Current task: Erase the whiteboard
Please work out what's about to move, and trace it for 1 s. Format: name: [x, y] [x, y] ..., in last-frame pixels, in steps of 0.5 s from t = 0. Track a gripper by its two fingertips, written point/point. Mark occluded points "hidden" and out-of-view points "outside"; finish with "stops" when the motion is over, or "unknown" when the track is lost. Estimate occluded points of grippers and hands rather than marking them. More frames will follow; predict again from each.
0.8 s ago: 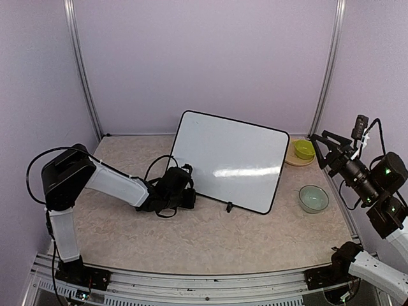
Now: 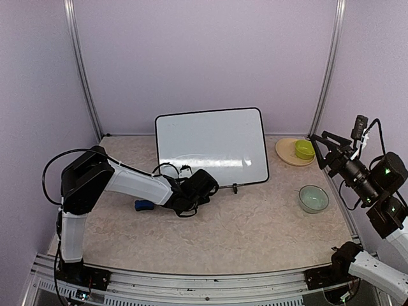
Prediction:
robot's left gripper: [193, 195]/[198, 194] [183, 199]/[202, 193] [151, 189]/[177, 181]
robot's right gripper: [312, 136]/[322, 133] [311, 137]/[323, 134] [311, 151]/[332, 150]

